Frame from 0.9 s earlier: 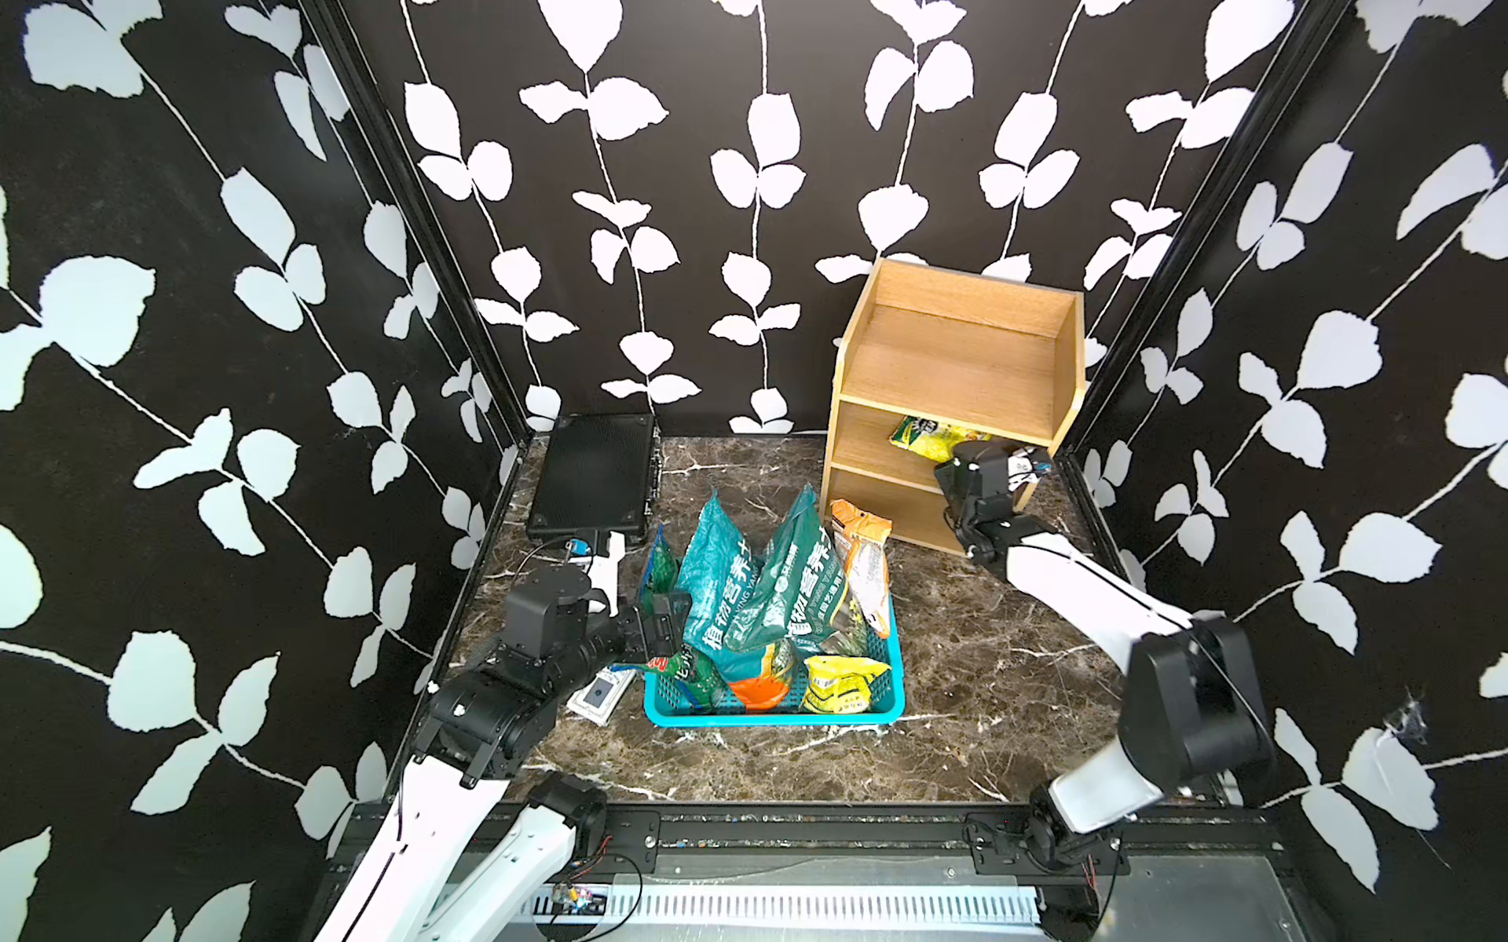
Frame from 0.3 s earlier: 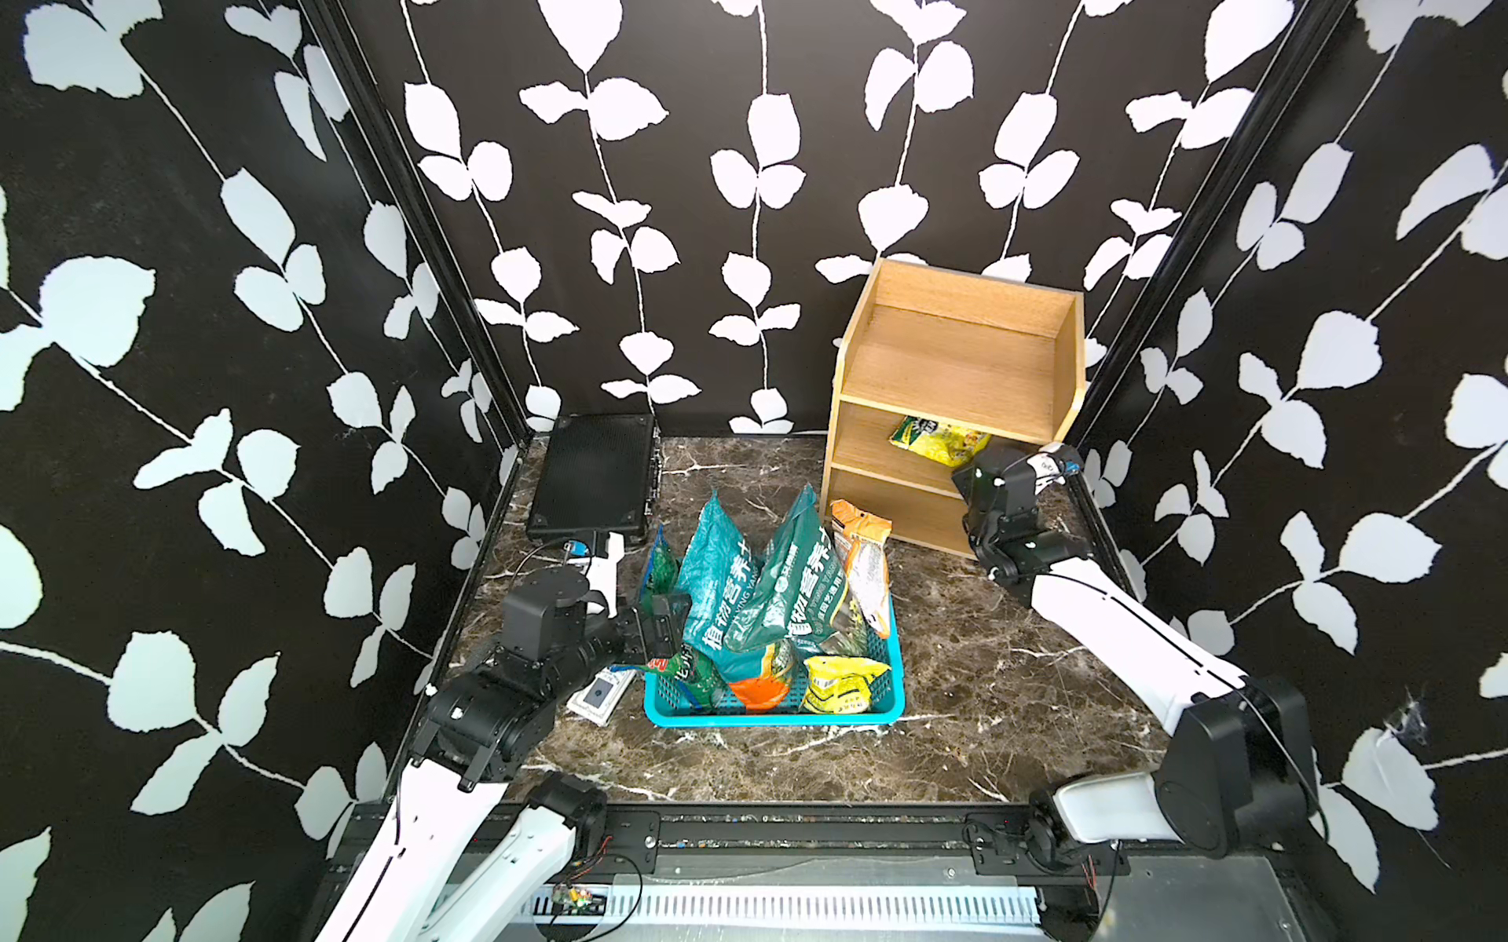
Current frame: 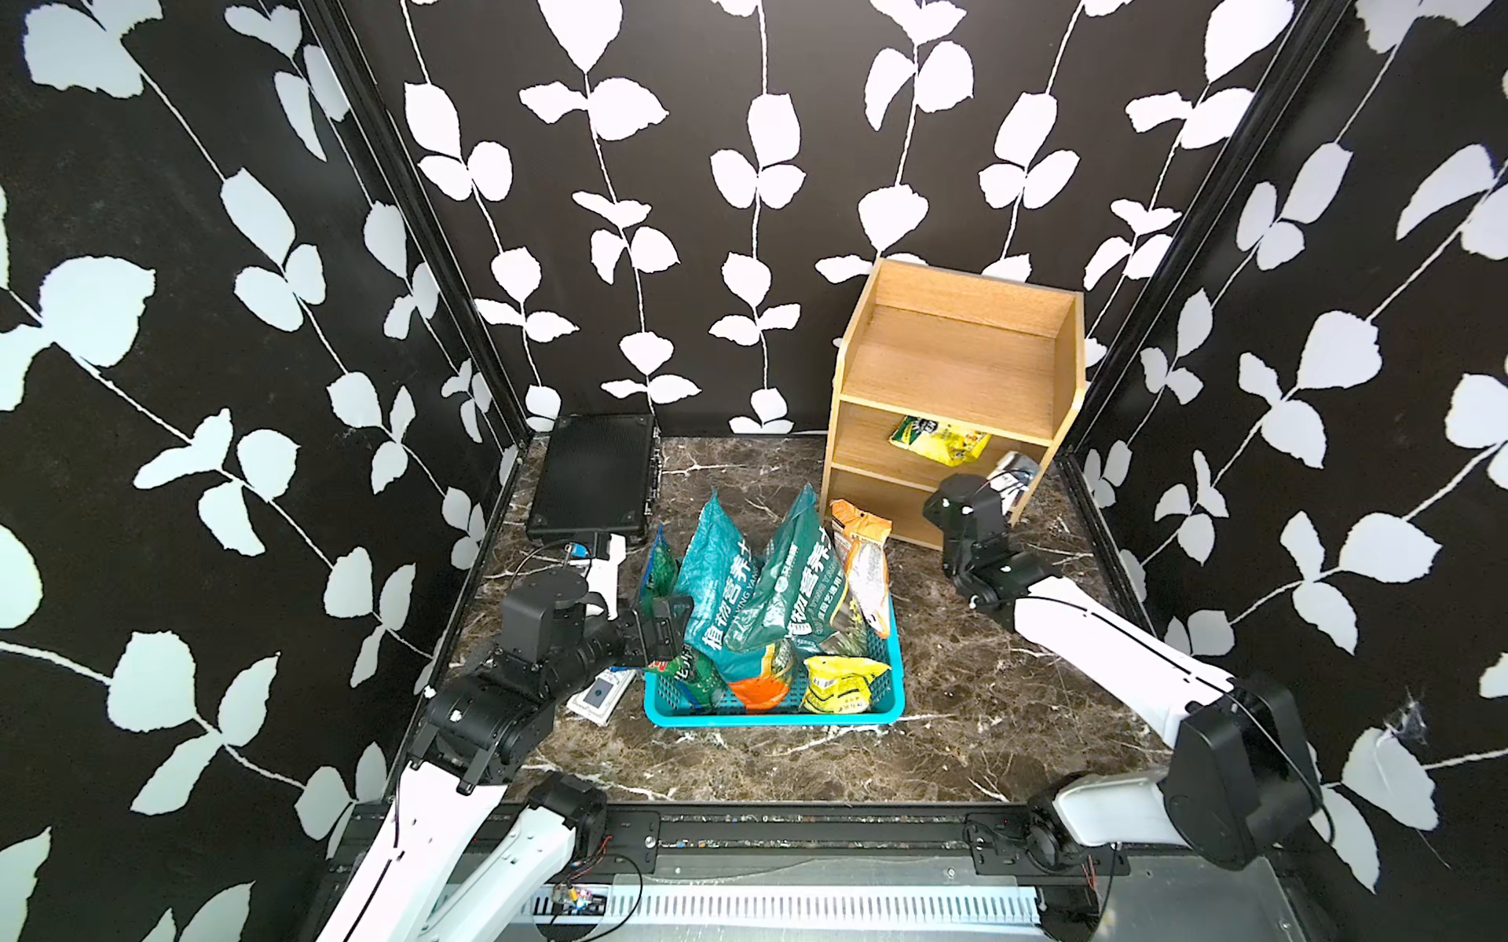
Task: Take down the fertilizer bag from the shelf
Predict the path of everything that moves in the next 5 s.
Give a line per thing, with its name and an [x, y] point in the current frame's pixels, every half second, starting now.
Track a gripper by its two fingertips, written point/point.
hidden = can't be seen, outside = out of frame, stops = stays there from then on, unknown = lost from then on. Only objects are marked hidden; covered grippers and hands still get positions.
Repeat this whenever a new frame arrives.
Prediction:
yellow fertilizer bag: [940, 440] [940, 440] [940, 440] [947, 438] [950, 436] [950, 436] [950, 436] [951, 440] [943, 459] [907, 510] [825, 547]
robot's right gripper: [954, 476]/[981, 497] [912, 477]/[970, 445] [938, 500]/[933, 457] [952, 486]/[948, 445] [975, 466]/[980, 430] [971, 476]/[974, 447] [978, 469]/[982, 439] [973, 453]/[973, 451] [979, 438]/[980, 436] [919, 439]/[920, 437] [833, 507]/[835, 504]

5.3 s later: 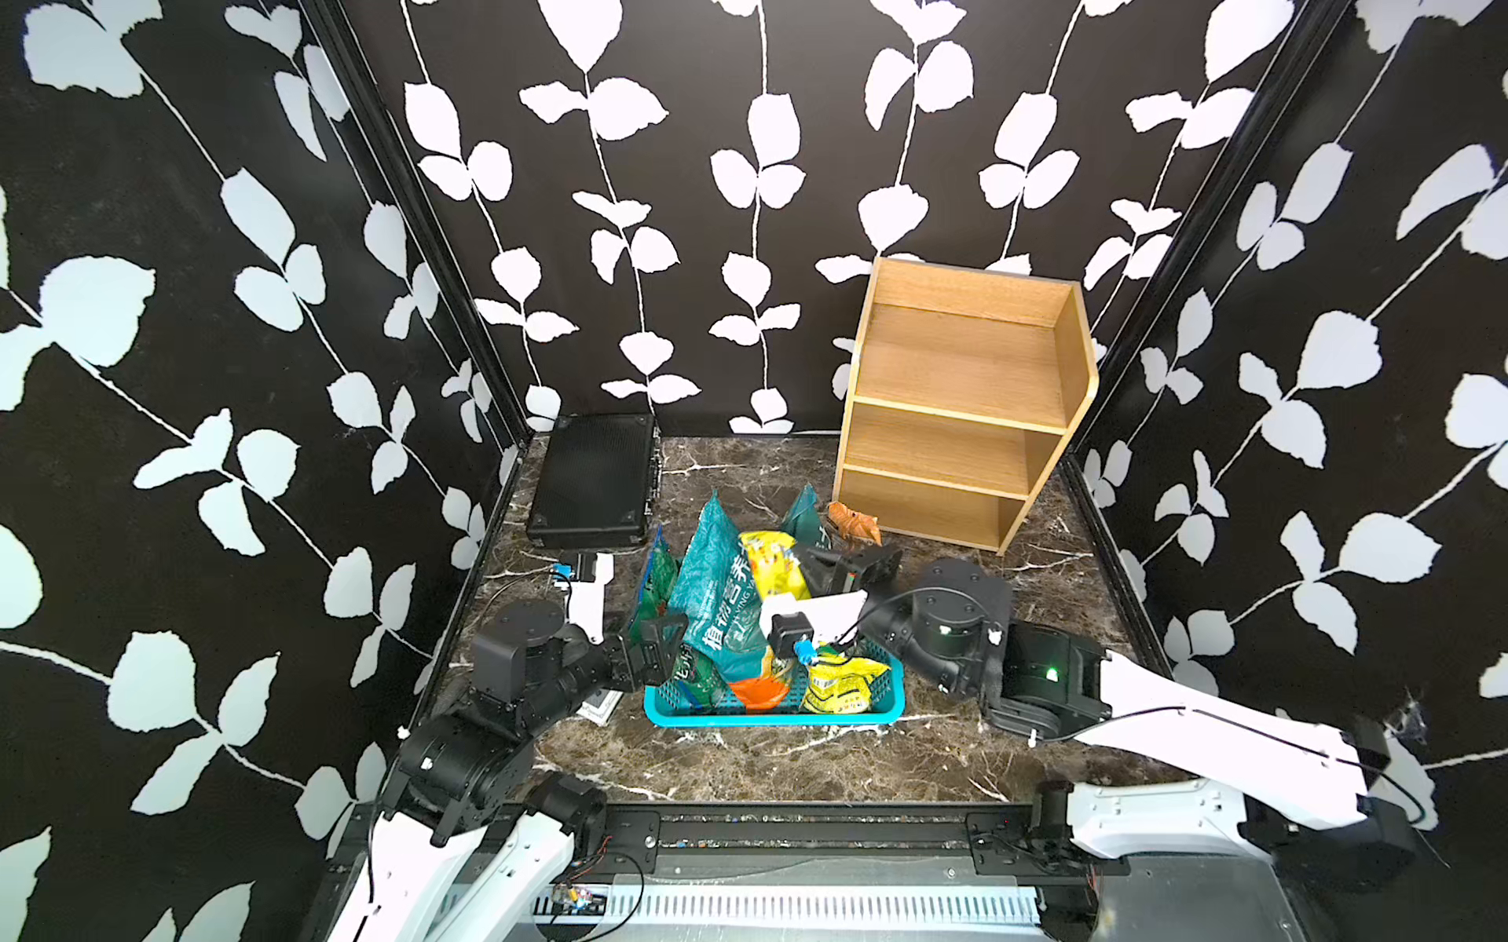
yellow fertilizer bag: [775, 570] [741, 608] [713, 631] [718, 643] [719, 649] [739, 656] [740, 671] [739, 683] stops
robot's left gripper: [627, 615]/[687, 619] [619, 616]/[678, 620] [660, 637]/[707, 642] [704, 664]/[729, 669] [724, 697]/[734, 703] [761, 703]/[789, 705] [740, 696]/[777, 702] [724, 687]/[762, 700] [589, 597]/[650, 603] [507, 602]/[575, 569] [518, 593]/[577, 571]
robot's right gripper: [794, 552]/[794, 550] [750, 599]/[750, 597] [728, 606]/[728, 604] [738, 624]/[738, 622] [742, 624]/[742, 622] [763, 641]/[764, 639] [767, 660]/[767, 658] [763, 671]/[764, 661] [815, 632]/[861, 553] [999, 534]/[1077, 541] [980, 568]/[1040, 569]

